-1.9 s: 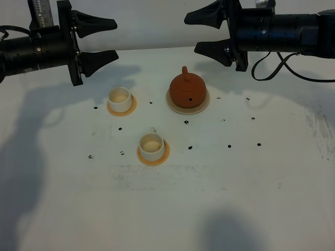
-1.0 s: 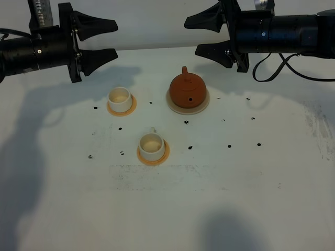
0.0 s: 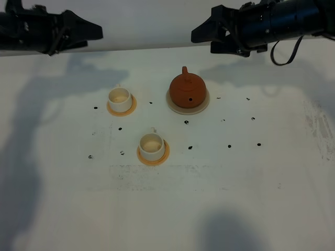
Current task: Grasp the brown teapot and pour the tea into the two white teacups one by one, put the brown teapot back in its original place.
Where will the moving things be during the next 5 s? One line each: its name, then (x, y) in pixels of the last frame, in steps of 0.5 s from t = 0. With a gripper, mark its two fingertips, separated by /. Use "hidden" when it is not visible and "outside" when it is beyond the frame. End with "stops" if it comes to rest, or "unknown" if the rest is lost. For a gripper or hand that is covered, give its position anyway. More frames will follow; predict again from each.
left gripper: (102, 32)/(87, 43) (71, 24)/(48, 32) (35, 18)/(16, 26) outside outside outside outside outside outside outside outside
right gripper: (192, 37)/(211, 48) (192, 39)/(213, 48) (196, 33)/(218, 40) (197, 32)/(221, 36) (194, 35)/(217, 39) (191, 44)/(211, 46) (187, 52)/(206, 53) (184, 59)/(200, 59) (182, 52)/(197, 56) (180, 48)/(194, 53) (178, 49)/(191, 54)

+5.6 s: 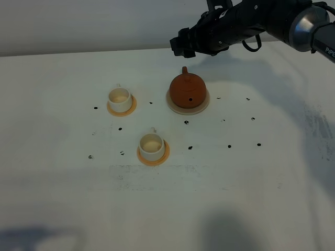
right gripper: (175, 51)/(188, 55) (167, 40)/(182, 48) (159, 40)/(175, 49) (159, 46)/(176, 54) (163, 46)/(179, 54) (165, 51)/(181, 58) (167, 57)/(182, 64) (164, 65)/(181, 72) (166, 65)/(182, 72) (168, 66)/(185, 72) (173, 65)/(190, 71)

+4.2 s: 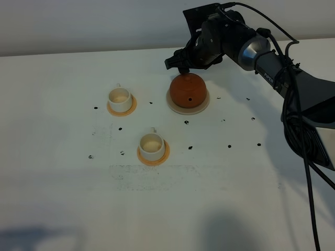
right gripper: (167, 66)/(184, 72) (169, 66)/(186, 72) (177, 65)/(194, 71) (178, 64)/(195, 69) (179, 63)/(196, 69) (180, 65)/(197, 70) (181, 67)/(199, 72) (183, 68)/(200, 73) (185, 69)/(202, 73) (186, 70)/(204, 74) (186, 70)/(205, 75)

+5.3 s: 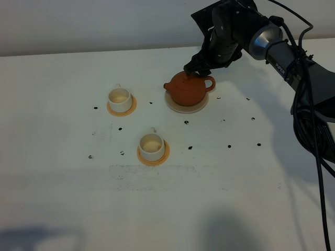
right gripper: (186, 70)/(205, 75) (185, 68)/(203, 74) (187, 68)/(205, 74) (190, 68)/(208, 75) (193, 69)/(210, 76) (196, 70)/(213, 78) (197, 73)/(214, 81) (199, 75)/(216, 85) (200, 79)/(217, 90) (200, 82)/(217, 93) (200, 83)/(217, 96)

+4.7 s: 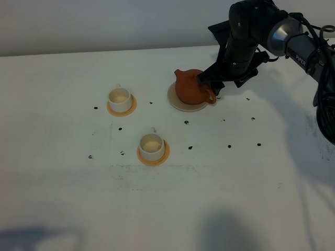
right gripper: (200, 82)/(217, 94) (199, 83)/(217, 97) (201, 84)/(218, 99) (197, 84)/(211, 100) (198, 74)/(212, 89) (198, 68)/(213, 82) (192, 79)/(208, 90) (186, 89)/(204, 98) (181, 91)/(200, 99) (177, 89)/(196, 96) (179, 92)/(197, 99)

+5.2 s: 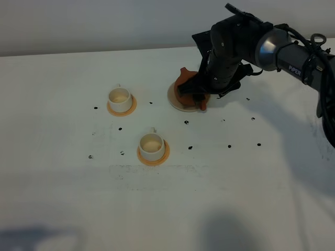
brown teapot: (192, 88) (192, 88) (192, 88) (193, 87) (193, 87) (193, 85) (189, 77) (188, 73) (189, 78) (189, 96) (186, 118)
right gripper: (181, 93)/(198, 101) (180, 94)/(198, 101) (181, 94)/(198, 101) (184, 95)/(201, 100) (187, 96)/(204, 100) (186, 96)/(203, 99) (183, 87)/(200, 90) (184, 87)/(200, 88) (189, 97)/(205, 95) (193, 122)/(208, 115) (194, 146)/(207, 136)

